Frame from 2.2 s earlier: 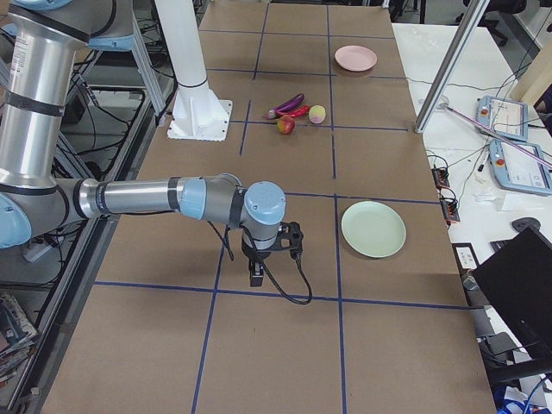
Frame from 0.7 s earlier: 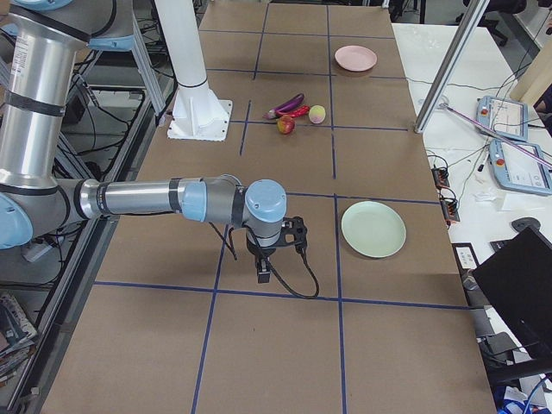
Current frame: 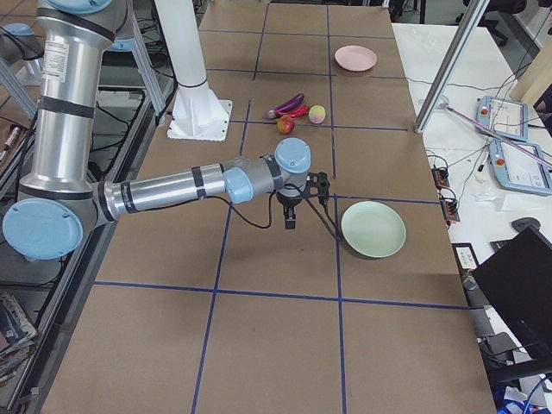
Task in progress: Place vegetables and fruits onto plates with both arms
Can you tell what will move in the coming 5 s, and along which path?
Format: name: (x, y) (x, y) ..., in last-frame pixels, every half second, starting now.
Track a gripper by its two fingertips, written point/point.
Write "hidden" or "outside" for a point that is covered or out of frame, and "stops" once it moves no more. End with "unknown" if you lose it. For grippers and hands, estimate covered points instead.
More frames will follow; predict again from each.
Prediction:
red-yellow pomegranate: (285, 125) hidden hidden (285, 125) (285, 125) (285, 125) (302, 136) (324, 150) (346, 164) (361, 189) (375, 216)
robot's left gripper: outside outside outside outside outside outside/(293, 5) (296, 13)/(295, 18) (297, 33)/(298, 37) (290, 63)/(296, 68) (285, 83)/(294, 90) (284, 92)/(294, 100)
robot's right gripper: (288, 198)/(289, 223) (302, 147)/(299, 168) (297, 114)/(290, 130) (297, 114)/(289, 127) (294, 116)/(286, 128) (289, 119)/(282, 131) (287, 123)/(281, 132) (309, 123)/(303, 134) (344, 153)/(343, 165) (372, 200)/(373, 214) (379, 222)/(382, 236)

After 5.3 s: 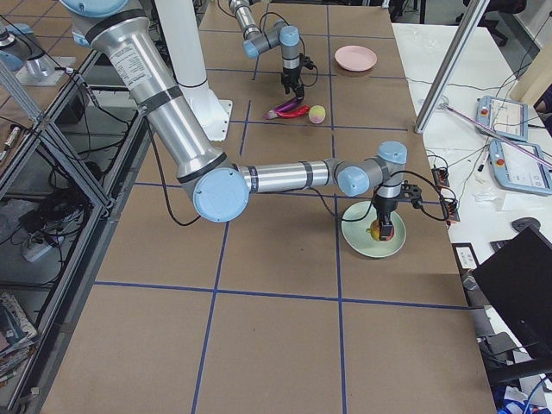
red-yellow pomegranate: (382, 230) (388, 233) (393, 236) (393, 237) (392, 238) (391, 238) (389, 233) stops
yellow-pink peach: (317, 114) (317, 114) (317, 114) (317, 114) (317, 114) (317, 114) (317, 114) (317, 114) (317, 114) (320, 113) (338, 117)
purple eggplant: (286, 106) (286, 106) (292, 101) (313, 82) (334, 62) (348, 50) stops
robot's left gripper: (287, 95)/(297, 103) (289, 97)/(299, 105) (299, 96)/(303, 100) (327, 69)/(330, 72) (351, 46)/(353, 50) (359, 47)/(361, 51) (357, 45)/(361, 54) (359, 42)/(363, 53) (361, 43)/(366, 53) (353, 55)/(362, 62) (333, 76)/(343, 81)
robot's right gripper: (379, 225)/(382, 239) (379, 219)/(383, 239) (364, 191)/(365, 214) (336, 144)/(331, 165) (319, 118)/(311, 137) (312, 102)/(303, 117) (321, 102)/(311, 115) (324, 101)/(314, 113) (320, 108)/(310, 119) (322, 110)/(313, 119) (341, 111)/(334, 120)

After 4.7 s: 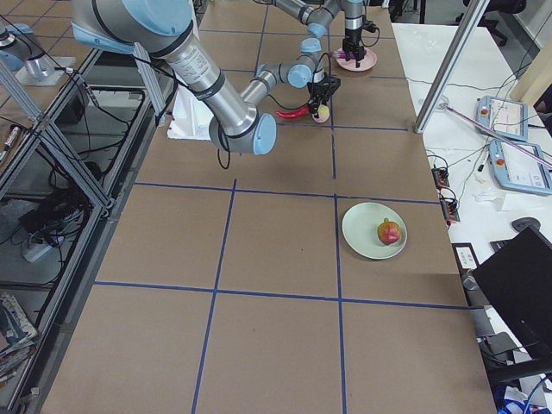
yellow-pink peach: (321, 113) (347, 123) (378, 162) (377, 190) (374, 216) (371, 242) stops
red chili pepper: (294, 113) (294, 113) (294, 113) (294, 113) (295, 113) (296, 112) (322, 81) (341, 59) (346, 59) (351, 59) (354, 59)
robot's left gripper: (346, 63)/(356, 69) (325, 83)/(336, 88) (312, 94)/(323, 100) (303, 101)/(313, 108) (296, 107)/(305, 115) (300, 110)/(305, 113) (327, 82)/(331, 84) (352, 52)/(355, 54) (362, 47)/(366, 51) (359, 42)/(367, 48) (348, 20)/(351, 25)
robot's right gripper: (325, 109)/(318, 118) (351, 118)/(345, 127) (379, 156)/(376, 167) (380, 199)/(379, 211) (377, 213)/(376, 226) (378, 197)/(378, 215) (353, 174)/(352, 195) (329, 177)/(327, 199) (326, 176)/(324, 198) (324, 180)/(321, 203) (313, 207)/(310, 233)

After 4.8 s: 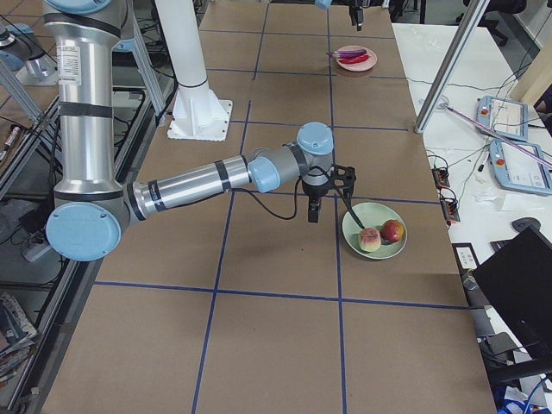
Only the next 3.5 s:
robot's left gripper: (353, 29)/(358, 34) (338, 11)/(337, 17) outside outside outside stops
robot's right gripper: (318, 195)/(315, 220) (300, 229)/(299, 257) (271, 249)/(268, 280) (263, 249)/(262, 280) (264, 250)/(265, 281) (263, 254)/(264, 284) stops

